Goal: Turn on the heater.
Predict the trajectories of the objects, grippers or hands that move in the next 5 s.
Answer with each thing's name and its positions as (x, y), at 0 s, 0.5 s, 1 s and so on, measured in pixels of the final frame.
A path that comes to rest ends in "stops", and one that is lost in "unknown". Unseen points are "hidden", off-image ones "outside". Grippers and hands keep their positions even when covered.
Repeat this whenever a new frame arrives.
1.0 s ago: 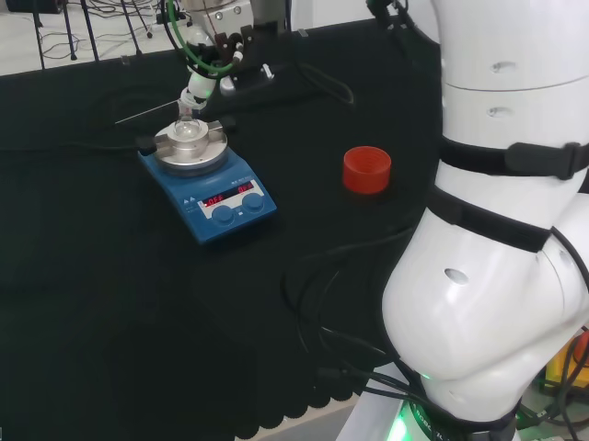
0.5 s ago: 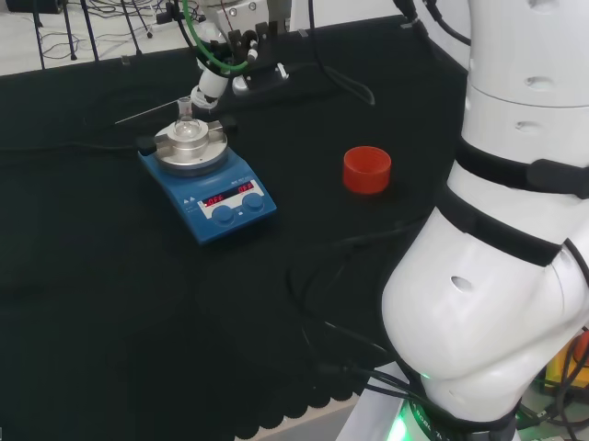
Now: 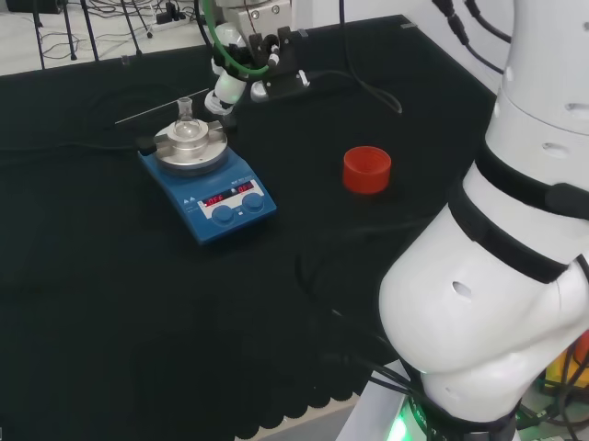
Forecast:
robot's hand: (218, 92) (227, 95) (269, 119) (285, 148) (289, 154) (288, 153) (283, 163) (273, 179) (258, 200) stops

